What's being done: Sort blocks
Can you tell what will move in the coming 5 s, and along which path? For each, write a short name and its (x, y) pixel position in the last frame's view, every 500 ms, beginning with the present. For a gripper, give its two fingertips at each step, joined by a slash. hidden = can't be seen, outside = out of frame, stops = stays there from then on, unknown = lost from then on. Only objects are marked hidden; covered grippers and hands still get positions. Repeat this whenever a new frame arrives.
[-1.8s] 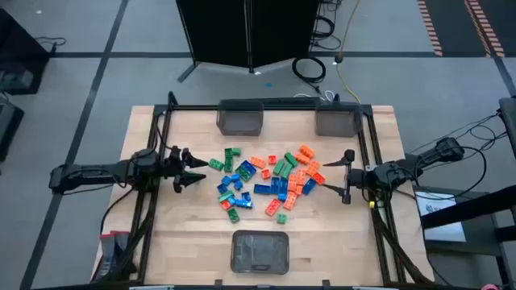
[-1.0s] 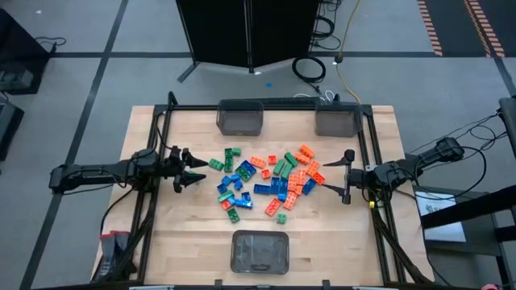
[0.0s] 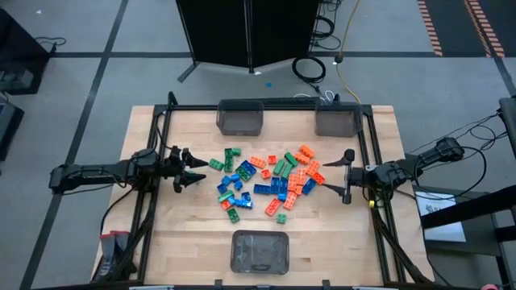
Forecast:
orange brick: (307, 151) (307, 151) (307, 151) (307, 151) (307, 151) (307, 151) (307, 151) (307, 151) (307, 151) (308, 150) (280, 114)
robot's left gripper: (209, 165)/(207, 177) (209, 165)/(207, 177) (207, 157)/(206, 169) (185, 134)/(179, 146) (182, 125)/(177, 134) (183, 121)/(179, 128) (197, 121)/(198, 126) (201, 125)/(201, 128) stops
robot's right gripper: (321, 185)/(322, 166) (322, 182)/(323, 165) (342, 153)/(338, 144) (335, 150)/(339, 133) (318, 126)/(332, 108) (317, 132)/(332, 121) (312, 153)/(323, 142) (303, 149)/(314, 139) (301, 154)/(310, 143) (306, 151)/(308, 148) (278, 118)/(280, 117)

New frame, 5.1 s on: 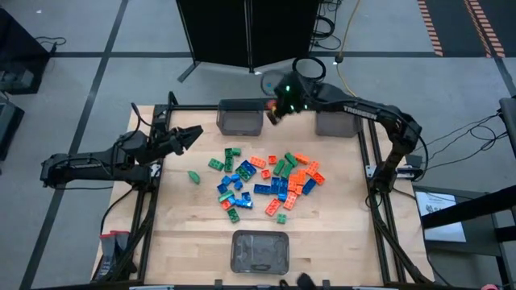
orange brick: (273, 106) (248, 101) (246, 111) (244, 121) (244, 127) stops
green brick: (291, 160) (291, 160) (291, 160) (291, 160) (291, 160) (291, 160) (292, 160) (295, 160) (295, 157) (288, 179) (279, 215)
robot's right gripper: (267, 106)/(269, 104) (243, 105)/(245, 104) (248, 110)/(254, 107) (264, 128)/(266, 122) (296, 160)/(297, 152) (287, 159)/(290, 147) (287, 158)/(291, 147) (289, 160)/(291, 155) (287, 155)/(288, 150) (273, 171)/(272, 166) (264, 222)/(260, 216)

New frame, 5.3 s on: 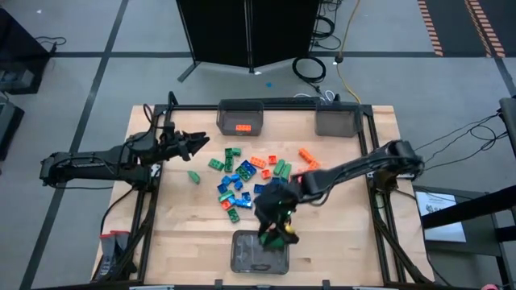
green brick: (272, 241) (266, 252) stops
blue brick: hidden (309, 186) (309, 186) hidden hidden hidden hidden hidden (310, 182) (313, 166) (318, 139)
robot's left gripper: (206, 134)/(209, 138) (207, 136)/(210, 141) (209, 141)/(211, 146) (210, 143)/(211, 149) (210, 143)/(212, 149) (210, 142)/(212, 149) (209, 141)/(211, 147) (208, 138)/(211, 144) stops
robot's right gripper: (262, 247)/(258, 241) (254, 249)/(252, 241) (265, 246)/(261, 229) (313, 194)/(310, 179) (312, 194)/(308, 181) (311, 186)/(306, 174) (313, 189)/(308, 177) (309, 187)/(305, 178) (304, 184)/(303, 180) (314, 136)/(316, 133) (333, 114)/(336, 112)

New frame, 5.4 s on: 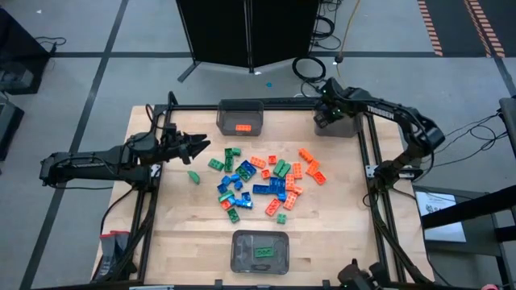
red-orange brick: (319, 178) (319, 178) (319, 178) (319, 178) hidden hidden (302, 167) (276, 146) (244, 120) (235, 114) (235, 114)
robot's left gripper: (207, 136)/(210, 142) (207, 137)/(211, 143) (207, 138)/(211, 144) (207, 138)/(211, 144) (207, 138)/(211, 144) (207, 138)/(211, 144) (207, 139)/(211, 144) (207, 140)/(211, 146) (207, 141)/(211, 147) (207, 142)/(211, 148) (194, 158)/(203, 166)
robot's right gripper: (327, 118)/(332, 115) (310, 110)/(320, 104) (317, 169)/(325, 161) (317, 175)/(325, 167) (313, 179)/(321, 171) (319, 183)/(322, 180) (304, 176)/(308, 172) (259, 121)/(262, 118) (239, 115)/(243, 112) (239, 120)/(248, 113) (260, 100)/(267, 89)

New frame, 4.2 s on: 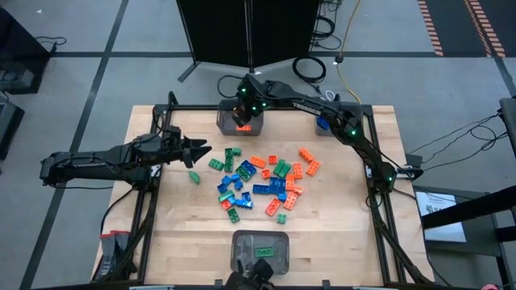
green brick: (193, 176) (193, 176) (193, 176) (193, 176) (193, 176) (193, 176) hidden hidden hidden hidden (221, 163)
robot's left gripper: (207, 142)/(211, 147) (203, 147)/(210, 156) (192, 161)/(201, 170) (209, 160)/(210, 177) (204, 171)/(202, 187) (185, 168)/(199, 174) (185, 175)/(200, 173) (184, 178)/(199, 174) (187, 179)/(201, 174) (197, 179)/(201, 177) (218, 169)/(221, 168)
robot's right gripper: (239, 118)/(247, 112) (239, 116)/(246, 108) (277, 89)/(285, 77) (293, 102)/(300, 89) (301, 107)/(307, 94) (303, 108)/(308, 94) (303, 109)/(308, 95) (303, 109)/(308, 95) (304, 110)/(308, 95) (307, 109)/(311, 94) (308, 111)/(310, 96)

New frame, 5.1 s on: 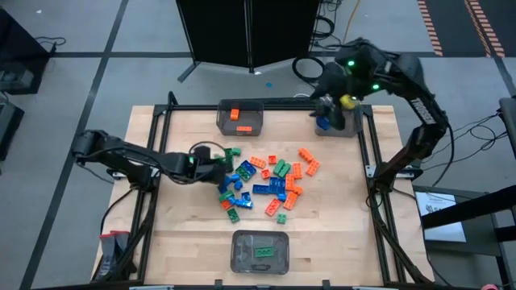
green brick: (221, 163) (236, 126) (246, 131) (256, 135) (258, 136) (259, 137) (259, 137) (259, 137) (261, 135) (266, 154) (272, 196)
robot's left gripper: (222, 164)/(225, 164) (240, 130)/(242, 132) (251, 136)/(252, 139) (261, 138)/(262, 142) (261, 140)/(262, 144) (261, 139)/(262, 143) (261, 139)/(262, 143) (261, 139)/(262, 143) (261, 140)/(263, 145) (249, 140)/(255, 153) (228, 133)/(235, 145)
robot's right gripper: (310, 118)/(309, 103) (293, 132)/(283, 120) (273, 127)/(265, 117) (270, 140)/(261, 129) (270, 126)/(263, 115) (262, 137)/(256, 126) (261, 136)/(256, 126) (260, 139)/(255, 131) (258, 137)/(257, 134) (265, 147)/(263, 144) (267, 211)/(265, 208)

